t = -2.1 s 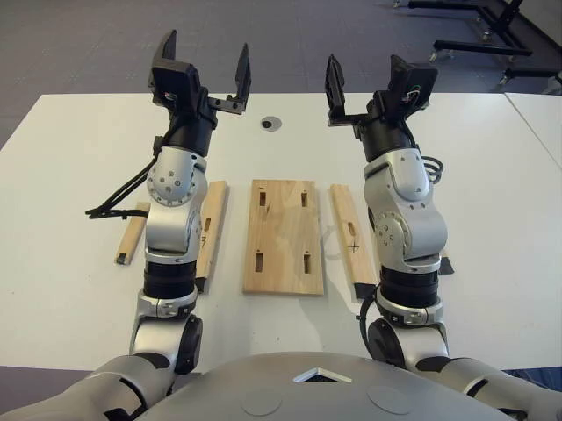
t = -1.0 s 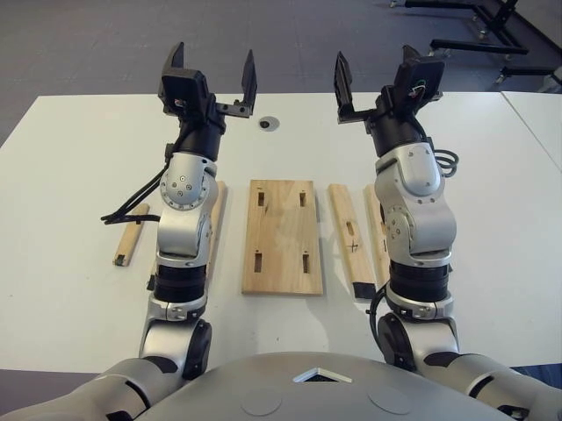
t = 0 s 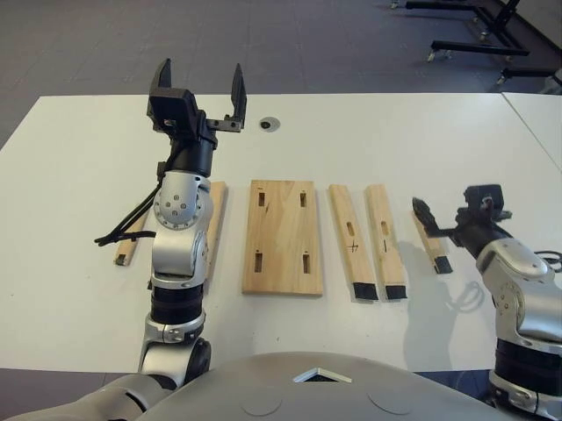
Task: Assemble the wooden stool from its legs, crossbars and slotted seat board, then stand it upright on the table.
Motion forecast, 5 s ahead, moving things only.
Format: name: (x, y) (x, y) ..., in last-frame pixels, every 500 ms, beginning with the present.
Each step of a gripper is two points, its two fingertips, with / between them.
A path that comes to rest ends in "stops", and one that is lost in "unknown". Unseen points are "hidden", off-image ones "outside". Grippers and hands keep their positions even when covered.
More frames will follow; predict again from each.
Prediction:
short wooden crossbar: (430, 241) (430, 241) (414, 237) (409, 187) (359, 112) (281, 109) (292, 109) (294, 107) (297, 105) (246, 121) (195, 136)
left gripper: (169, 58)/(238, 63) (170, 58)/(241, 64) (172, 57)/(243, 63) (171, 58)/(240, 62) (214, 65)/(267, 60) (288, 73)/(317, 61) (296, 73)/(315, 63) (293, 71)/(309, 64) (291, 69)/(303, 64) (239, 87)/(250, 84) (187, 105)/(197, 104)
right gripper: (414, 197)/(470, 189) (405, 251)/(451, 244) (402, 248)/(431, 243) (403, 202)/(423, 199) (360, 139)/(379, 129) (291, 142)/(308, 123) (299, 139)/(316, 121) (301, 137)/(318, 119) (302, 136)/(320, 118) (324, 140)/(351, 120) (345, 143)/(383, 121)

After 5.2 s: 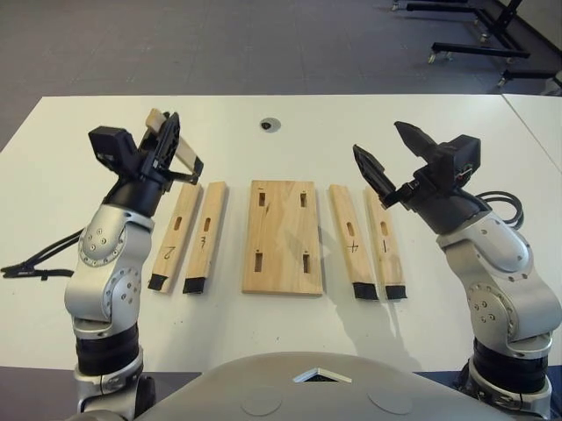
short wooden crossbar: (175, 142) (165, 177) (162, 199) (163, 199) (161, 200) (161, 203) (158, 203) stops
left gripper: (167, 112)/(176, 112) (159, 151)/(167, 151) (156, 175)/(164, 175) (157, 176)/(165, 176) (155, 176)/(163, 176) (156, 180)/(164, 180) (152, 181)/(160, 181) stops
right gripper: (354, 145)/(395, 122) (354, 145)/(397, 124) (354, 145)/(397, 125) (355, 141)/(397, 122) (359, 135)/(401, 119) (360, 132)/(403, 116) (358, 132)/(400, 116) (355, 133)/(397, 118) stops

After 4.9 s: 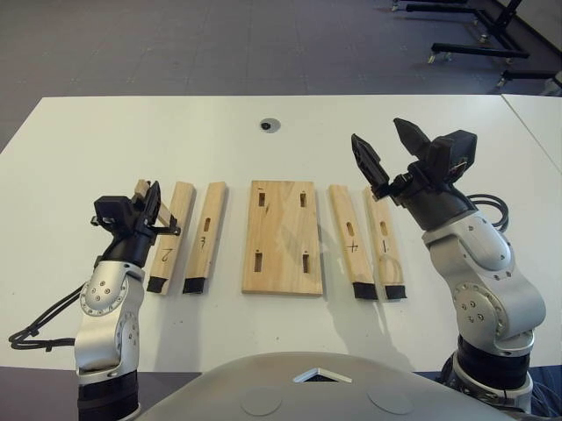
short wooden crossbar: (156, 204) (159, 206) (161, 205) (162, 205) (162, 205) (161, 205) (159, 203) (163, 203) (169, 203) (171, 201) (171, 170)
wooden leg marked 2: (171, 238) (171, 238) (173, 237) (174, 237) (174, 237) (173, 236) (172, 235) (173, 235) (175, 234) (177, 232) (186, 203)
left gripper: (149, 182)/(157, 182) (153, 183)/(160, 183) (148, 170)/(163, 171) (139, 132)/(161, 133) (139, 102)/(162, 103) (130, 109)/(151, 111) (80, 71)/(106, 75) (102, 140)/(134, 145) (142, 236)/(180, 242) (148, 251)/(183, 255) (166, 221)/(190, 222)
right gripper: (352, 134)/(393, 118) (351, 133)/(392, 118) (346, 134)/(388, 118) (342, 135)/(384, 119) (340, 135)/(381, 118) (341, 136)/(382, 119) (341, 147)/(384, 132) (342, 154)/(384, 141) (342, 160)/(385, 148) (339, 160)/(382, 145) (340, 149)/(381, 133)

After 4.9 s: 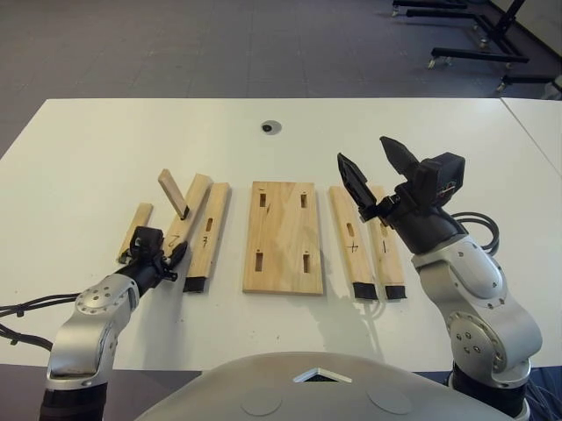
short wooden crossbar: (174, 194) (158, 76) (205, 94) (245, 110) (257, 119) (283, 114) (376, 69) (375, 64) (374, 59) stops
wooden leg marked 2: (184, 225) (198, 112) (261, 129) (313, 145) (322, 157) (349, 155) (442, 117) (442, 111) (442, 105) stops
slotted wooden seat board: (283, 237) (283, 237) (283, 237) (283, 237) (283, 237) (283, 237) (283, 237) (283, 237) (283, 237) (289, 239) (303, 245)
left gripper: (162, 241)/(186, 242) (178, 141)/(205, 144) (227, 166)/(247, 176) (268, 187)/(282, 204) (275, 195)/(288, 213) (276, 199)/(289, 220) (254, 201)/(269, 226) (255, 205)/(266, 241) (256, 209)/(263, 257) (263, 213)/(267, 268) (279, 218)/(281, 274)
right gripper: (338, 153)/(380, 137) (345, 131)/(386, 117) (345, 118)/(356, 115) (339, 109)/(328, 113) (321, 117)/(312, 109) (347, 116)/(339, 107) (443, 80)/(438, 70) (441, 73)/(438, 64) (438, 66)/(437, 58) (437, 62)/(438, 54) (440, 62)/(441, 54)

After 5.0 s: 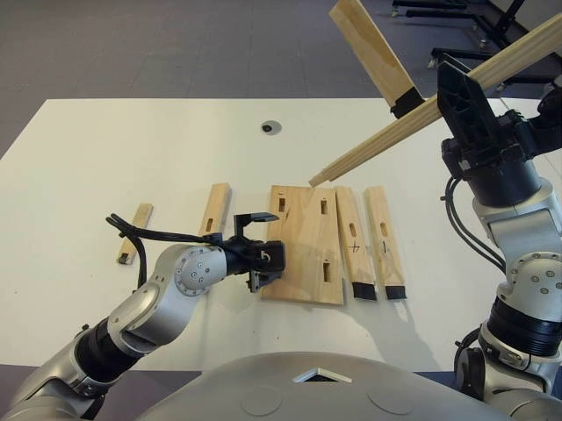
short wooden crossbar: (376, 55) (378, 86) (370, 89) (361, 92) (352, 94) (341, 93) (336, 94) (332, 95) (321, 104) (294, 133) (285, 151)
wooden leg marked 2: (441, 103) (441, 118) (434, 119) (427, 120) (419, 119) (409, 114) (405, 113) (400, 116) (384, 126) (346, 152) (330, 171)
slotted wooden seat board: (303, 245) (305, 251) (265, 275) (225, 299) (201, 314) (201, 314) (201, 314) (206, 292) (220, 253) (238, 246) (238, 246)
wooden leg marked 3: (205, 237) (205, 237) (198, 230) (191, 223) (187, 219) stops
left gripper: (279, 218)/(281, 274) (279, 225)/(283, 284) (254, 216)/(255, 274) (229, 207)/(227, 264) (226, 211)/(220, 267) (258, 234)/(246, 289) (262, 239)/(252, 290) (252, 206)/(251, 253) (221, 164)/(246, 207) (223, 159)/(259, 197) (206, 146)/(246, 185)
right gripper: (440, 62)/(441, 54) (418, 95)/(431, 80) (409, 98)/(423, 83) (400, 102)/(414, 86) (390, 103)/(404, 86) (378, 100)/(393, 82) (374, 100)/(386, 82) (367, 102)/(381, 84) (351, 114)/(367, 95) (313, 144)/(332, 126) (298, 163)/(318, 145)

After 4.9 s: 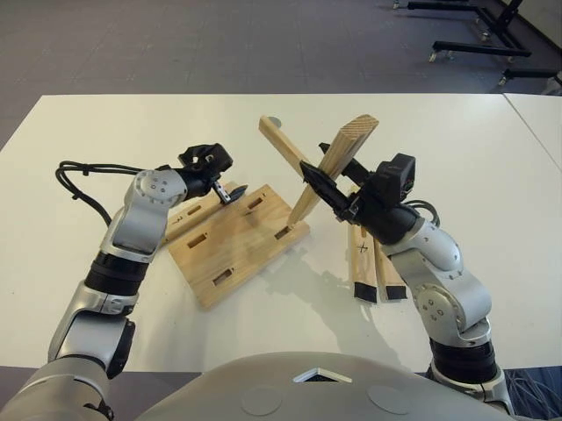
short wooden crossbar: (286, 149) (279, 156) (272, 163) (265, 170) (279, 174) (293, 178) (296, 187) (292, 192) (294, 188) (293, 185) (292, 183)
wooden leg marked 2: (332, 170) (322, 177) (312, 183) (302, 189) (321, 190) (341, 190) (350, 190) (346, 190) (347, 188) (346, 186) (343, 184)
slotted wooden seat board: (238, 246) (238, 246) (238, 246) (238, 246) (252, 251) (266, 256) (278, 267) (279, 273) stops
left gripper: (207, 147)/(247, 186) (202, 142)/(243, 181) (197, 137)/(239, 175) (191, 132)/(235, 170) (190, 133)/(234, 169) (189, 134)/(232, 169) (189, 136)/(232, 170) (193, 135)/(236, 169) (192, 133)/(235, 167) (165, 135)/(213, 166) (139, 138)/(191, 165)
right gripper: (300, 161)/(320, 144) (291, 169)/(310, 151) (282, 176)/(301, 158) (272, 183)/(292, 165) (292, 189)/(308, 169) (313, 195)/(324, 174) (323, 202)/(329, 178) (322, 205)/(323, 180) (332, 205)/(335, 161) (353, 219)/(376, 186) (371, 234)/(414, 216)

